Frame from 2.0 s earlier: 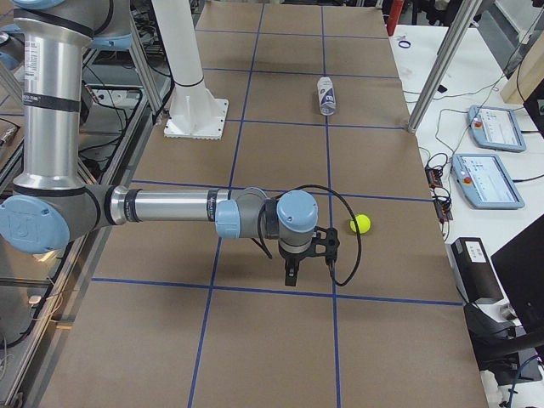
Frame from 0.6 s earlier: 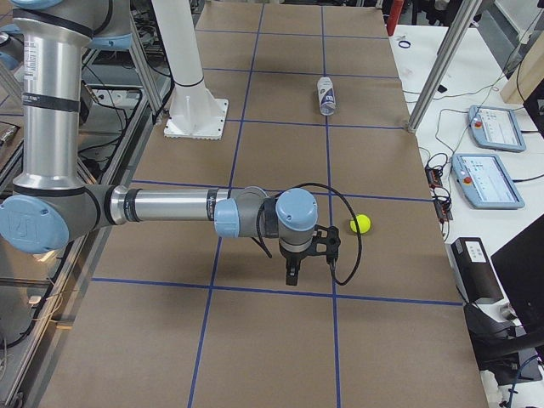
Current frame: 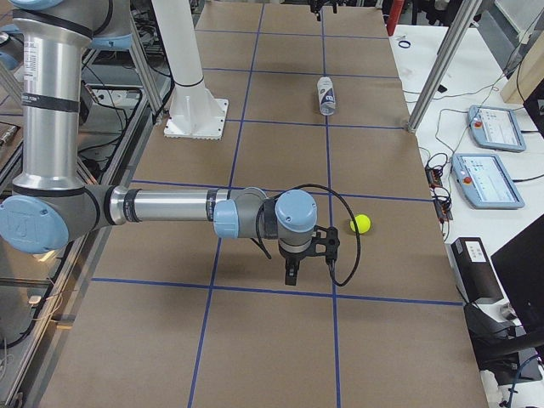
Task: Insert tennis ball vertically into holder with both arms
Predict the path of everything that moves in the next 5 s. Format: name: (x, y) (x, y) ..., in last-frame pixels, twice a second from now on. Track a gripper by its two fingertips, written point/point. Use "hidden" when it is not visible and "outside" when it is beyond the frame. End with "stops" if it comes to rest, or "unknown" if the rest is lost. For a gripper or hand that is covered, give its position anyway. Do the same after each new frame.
robot's left gripper: (333, 12)/(319, 20) (333, 49)/(315, 54) (335, 83)/(315, 88) (333, 93)/(314, 97) (334, 100)/(315, 104) (336, 103)/(318, 107) (338, 103)/(320, 108) (338, 103)/(321, 108) (338, 104)/(320, 109) (338, 104)/(323, 108) (346, 85)/(332, 93)

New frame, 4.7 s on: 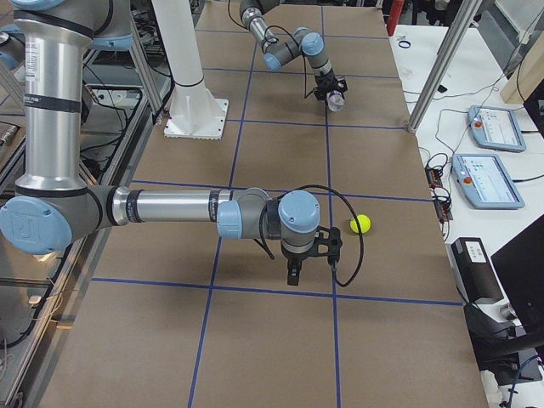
white tennis ball can: (332, 93) (327, 84) (321, 76) (318, 79) (313, 85) (309, 92) (307, 96) stops
robot's left gripper: (342, 98)/(328, 104) (344, 76)/(329, 86) (333, 58)/(322, 67) (329, 56)/(318, 61) (318, 69)/(307, 74) (316, 71)/(304, 77) (315, 73)/(304, 80) (316, 72)/(302, 79) (315, 56)/(299, 63) (316, 46)/(302, 52) (310, 50)/(300, 55)
robot's right gripper: (297, 247)/(294, 277) (297, 246)/(295, 276) (298, 244)/(296, 274) (298, 243)/(296, 273) (298, 243)/(296, 273) (298, 244)/(296, 274) (298, 244)/(295, 274) (298, 244)/(295, 274) (298, 243)/(296, 273) (307, 220)/(308, 248) (304, 197)/(304, 221)

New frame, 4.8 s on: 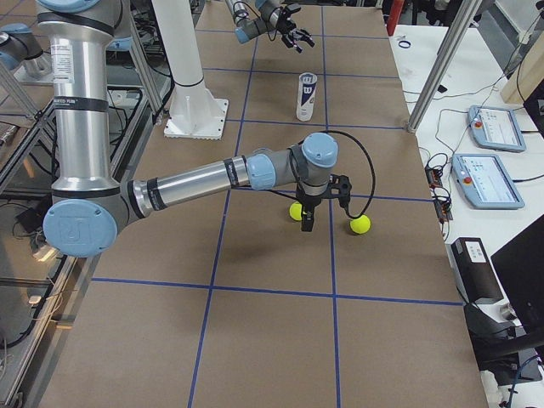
yellow tennis ball: (298, 212) (298, 212) (298, 212) (299, 209) (302, 201) (305, 194) (311, 178) (321, 151) (327, 126) (325, 107) (323, 96)
robot's left gripper: (313, 47)/(301, 52) (307, 58)/(297, 63) (306, 60)/(297, 65) (306, 61)/(297, 66) (306, 61)/(297, 66) (307, 63)/(297, 68) (305, 75)/(295, 80) (299, 91)/(288, 97) (301, 100)/(289, 107) (303, 99)/(292, 106) (307, 97)/(296, 104)
robot's right gripper: (305, 203)/(305, 228) (303, 195)/(302, 217) (301, 199)/(302, 219) (300, 200)/(302, 219) (300, 202)/(302, 220) (302, 195)/(304, 209) (314, 173)/(316, 188) (326, 144)/(328, 159) (329, 119)/(330, 133) (327, 101)/(327, 115) (325, 91)/(326, 106)

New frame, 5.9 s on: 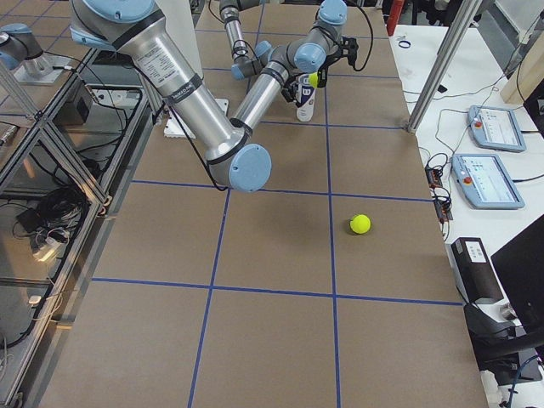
yellow tennis ball: (318, 79) (312, 74) (308, 71) (304, 67) (308, 67) (314, 67) (316, 74) (312, 88) (309, 103) (307, 110) (306, 111)
robot's right gripper: (319, 72)/(320, 87) (314, 64)/(314, 79) (309, 60)/(309, 74) (305, 60)/(305, 74) (311, 59)/(311, 72) (318, 60)/(317, 72) (321, 63)/(320, 75) (319, 65)/(318, 77) (317, 64)/(317, 78) (316, 58)/(316, 75) (321, 58)/(321, 76)

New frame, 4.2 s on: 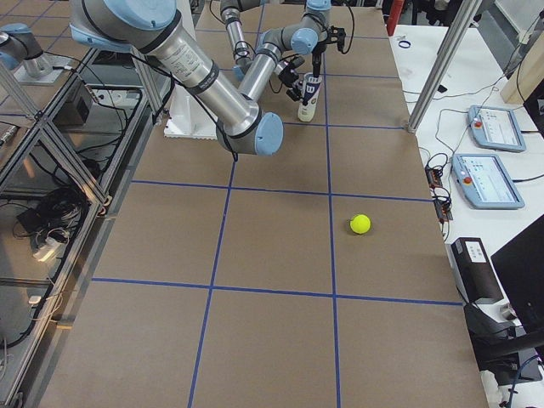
yellow tennis ball: (360, 224) (360, 224) (360, 224) (360, 224) (360, 224) (360, 224) (360, 224) (361, 223) (362, 221) (363, 220) (351, 173)
robot's right gripper: (316, 60)/(316, 77) (317, 57)/(317, 74) (328, 62)/(329, 80) (341, 79)/(345, 96) (356, 115)/(363, 131) (357, 164)/(368, 180) (355, 194)/(367, 211) (360, 212)/(373, 229) (356, 212)/(369, 228) (359, 215)/(369, 226) (371, 161)/(378, 174)

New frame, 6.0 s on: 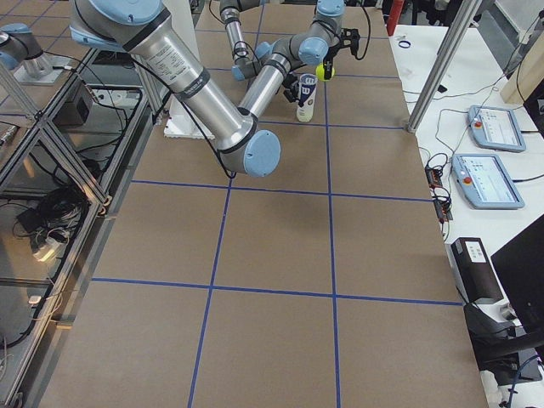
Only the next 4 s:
yellow tennis ball: (325, 72) (319, 76) (312, 79) (309, 90) (307, 102) stops
robot's left gripper: (314, 98)/(303, 106) (313, 98)/(303, 106) (313, 98)/(303, 106) (313, 98)/(303, 107) (313, 98)/(302, 106) (306, 91)/(295, 99) (289, 92)/(277, 99) (279, 78)/(265, 83) (297, 57)/(286, 63)
robot's right gripper: (327, 66)/(327, 79) (313, 63)/(314, 76) (310, 64)/(311, 77) (312, 56)/(312, 74) (314, 52)/(315, 71) (317, 50)/(318, 69) (319, 51)/(319, 70) (329, 57)/(328, 77) (344, 102)/(347, 122)

